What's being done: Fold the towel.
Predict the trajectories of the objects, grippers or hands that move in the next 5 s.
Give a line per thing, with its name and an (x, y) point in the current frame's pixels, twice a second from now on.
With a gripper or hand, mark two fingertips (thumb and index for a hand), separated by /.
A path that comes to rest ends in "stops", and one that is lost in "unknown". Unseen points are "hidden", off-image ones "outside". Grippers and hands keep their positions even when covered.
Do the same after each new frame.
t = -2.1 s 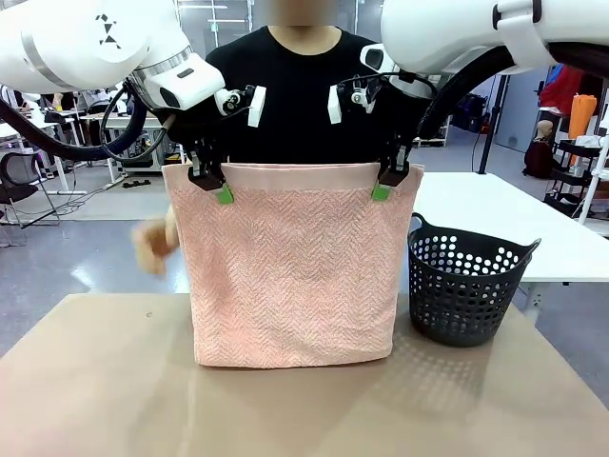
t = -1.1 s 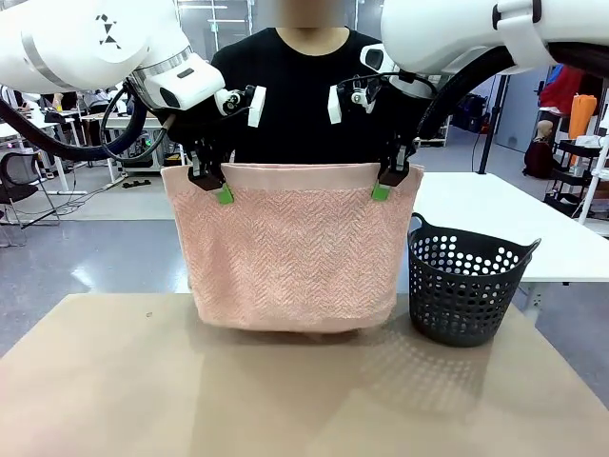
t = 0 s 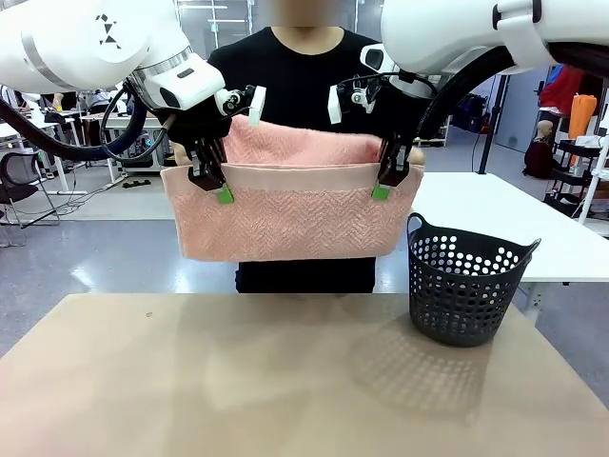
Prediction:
pink towel: (293, 198) (293, 212) (293, 222) (293, 224) (294, 223) (297, 219) (301, 211) (302, 228) (286, 254) (274, 298) (268, 352)
hand on the left: (228, 126)/(219, 138) (205, 149)/(192, 162) (188, 161)/(175, 174) (187, 164)/(192, 172) (189, 163)/(194, 172) (192, 161)/(197, 170) (193, 157)/(201, 168) (197, 167)/(202, 179) (185, 218)/(189, 231) (188, 277)/(181, 286) (204, 335)/(178, 335)
hand on the right: (392, 143)/(403, 156) (400, 154)/(414, 167) (407, 159)/(413, 176) (407, 164)/(402, 174) (408, 163)/(403, 174) (411, 159)/(406, 172) (418, 154)/(410, 168) (415, 179)/(406, 191) (387, 221)/(388, 233) (364, 269)/(373, 280) (346, 320)/(363, 327)
robot's left gripper: (229, 200)/(229, 199) (229, 200)/(229, 199) (229, 200)/(229, 199) (229, 200)/(230, 199) (229, 202)/(230, 198) (223, 207)/(232, 177) (218, 190)/(224, 159) (185, 145)/(176, 121) (82, 127)/(50, 110) (68, 136)/(29, 118) (70, 134)/(32, 117)
robot's right gripper: (378, 197)/(378, 198) (378, 197)/(378, 198) (378, 197)/(378, 198) (378, 197)/(378, 198) (378, 197)/(378, 198) (381, 174)/(382, 202) (385, 163)/(385, 192) (428, 109)/(408, 133) (546, 88)/(501, 105) (563, 96)/(513, 113) (564, 93)/(513, 109)

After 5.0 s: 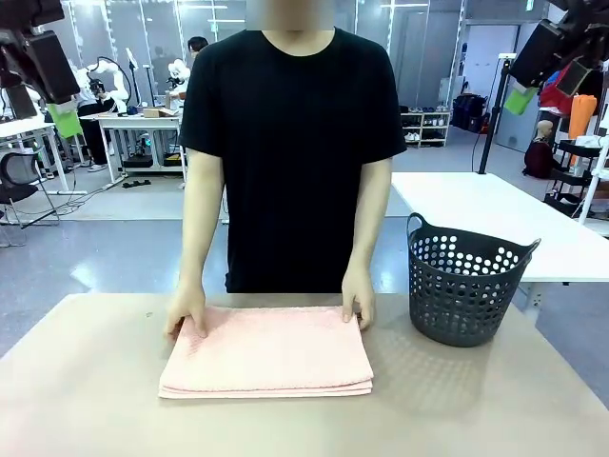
pink towel: (268, 352) (273, 336) (300, 341) (302, 343) (300, 359) (300, 380) (300, 388) stops
black perforated basket: (465, 283) (465, 283) (465, 283) (465, 283) (465, 283) (465, 283) (465, 283) (463, 242) (461, 190) (463, 180) (467, 181)
hand on the left: (204, 335)/(178, 335) (258, 269)/(239, 279) (317, 293)/(308, 309) (277, 278)/(272, 290) (243, 279)/(237, 290) (217, 286)/(211, 299) (230, 294)/(223, 308) (277, 285)/(272, 298) (327, 270)/(323, 283) (363, 258)/(356, 271) (389, 249)/(379, 262)
hand on the right: (346, 320)/(363, 327) (331, 315)/(343, 320) (337, 307)/(342, 314) (320, 309)/(338, 319) (332, 305)/(349, 315) (354, 299)/(364, 310) (393, 263)/(400, 275) (410, 220)/(416, 232) (417, 179)/(424, 190) (426, 163)/(432, 179) (436, 156)/(441, 174)
robot's left gripper: (70, 134)/(32, 117) (70, 134)/(32, 117) (70, 134)/(32, 117) (70, 134)/(32, 117) (70, 134)/(32, 117) (70, 134)/(32, 117) (70, 134)/(32, 117) (70, 134)/(32, 117) (97, 211)/(52, 192) (147, 301)/(92, 292) (195, 347)/(142, 352)

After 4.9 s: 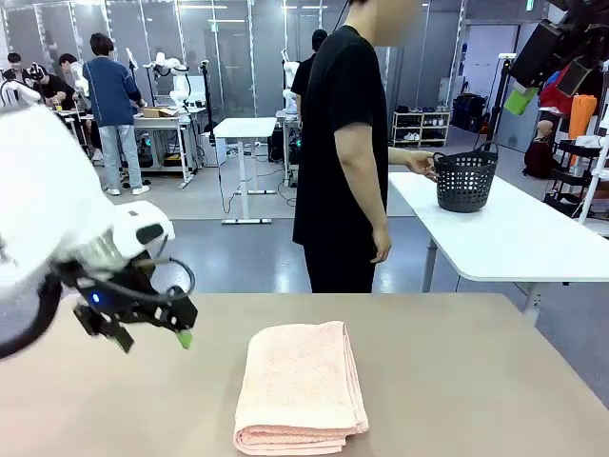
hand on the left: (388, 249)/(379, 262) (392, 250)/(382, 263) (400, 253)/(390, 266) (400, 253)/(391, 267) (405, 257)/(395, 271) (414, 276)/(402, 290) (392, 255)/(382, 268) (396, 250)/(386, 263) (400, 245)/(390, 257) (407, 248)/(398, 260) (410, 245)/(400, 257)
hand on the right: (433, 156)/(439, 175) (443, 157)/(447, 172) outside (400, 222)/(401, 235) (391, 246)/(390, 259) outside outside outside outside outside outside
robot's left gripper: (185, 342)/(131, 344) (236, 347)/(190, 361) (264, 372)/(222, 388) (246, 365)/(208, 380) (247, 367)/(209, 382) (247, 358)/(212, 371) (258, 362)/(225, 376) (270, 370)/(246, 382) (269, 375)/(255, 382) (267, 369)/(262, 372) (266, 368)/(262, 370)

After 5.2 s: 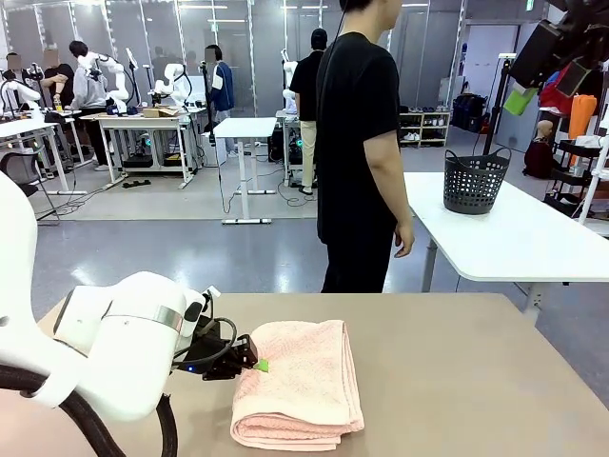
pink towel: (297, 386) (268, 387) (207, 387) (142, 385) (84, 390) (61, 390) (59, 384) stops
robot's left gripper: (266, 368)/(262, 370) (247, 372)/(243, 374) (172, 382)/(168, 384) (111, 374)/(107, 376) (44, 379)/(40, 381) (24, 380)/(20, 382) (28, 363)/(8, 370) (26, 351)/(2, 356) (35, 340)/(0, 343) stops

